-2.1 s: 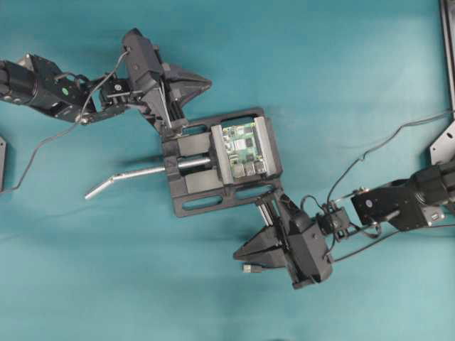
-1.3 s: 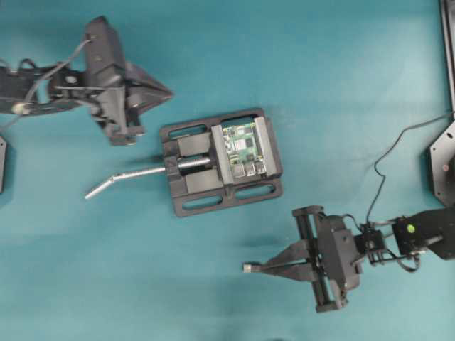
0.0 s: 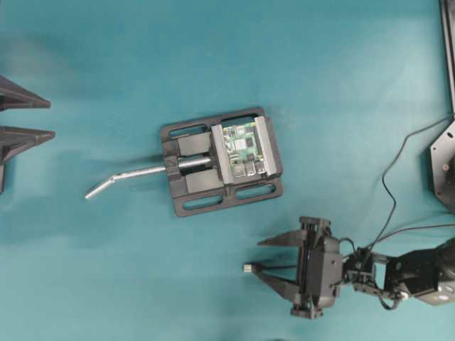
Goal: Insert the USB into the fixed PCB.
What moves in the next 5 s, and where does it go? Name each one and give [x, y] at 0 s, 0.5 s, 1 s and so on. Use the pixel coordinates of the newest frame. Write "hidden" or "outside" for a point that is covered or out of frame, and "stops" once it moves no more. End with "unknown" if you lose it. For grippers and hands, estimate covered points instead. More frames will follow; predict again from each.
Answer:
USB plug on black cable: [252, 269] [252, 269] [253, 269] [254, 272] [254, 270] [254, 258] [260, 241] [276, 224] [275, 214] [272, 207] [271, 204]
robot's right gripper: [268, 263] [272, 274] [274, 273] [274, 270] [274, 269] [272, 266] [276, 247] [288, 237] [283, 230] [281, 220] [277, 217]

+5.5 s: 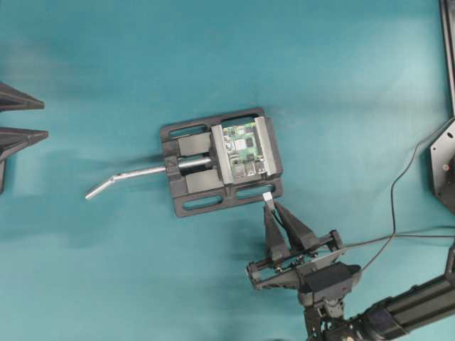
USB plug on black cable: [269, 201] [267, 197] [266, 193] [266, 187] [266, 183] [265, 182] [264, 181] stops
robot's right gripper: [276, 218] [275, 217] [272, 210] [272, 204] [271, 200] [271, 199] [270, 198] [269, 194] [269, 190] [270, 188] [268, 186]

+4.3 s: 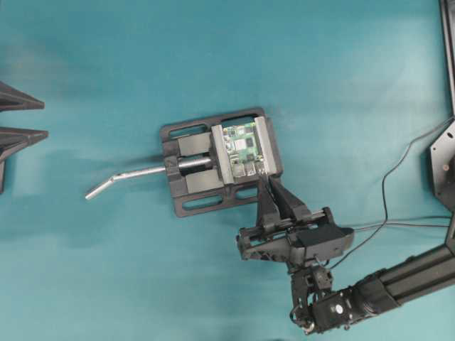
robot's right gripper: [270, 188] [269, 187] [267, 184] [267, 184] [267, 183] [268, 184] [268, 184] [268, 182] [266, 182] [264, 195] [282, 181]

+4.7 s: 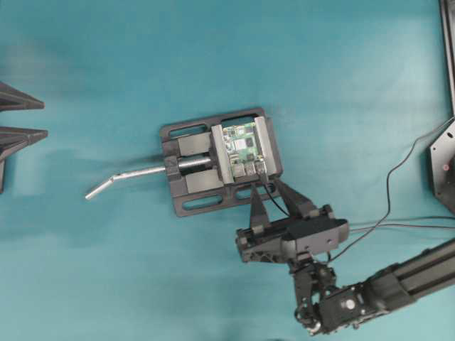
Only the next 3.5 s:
robot's right gripper: [268, 192] [291, 173] [321, 146] [368, 99] [397, 104] [392, 136] [400, 140] [398, 151]

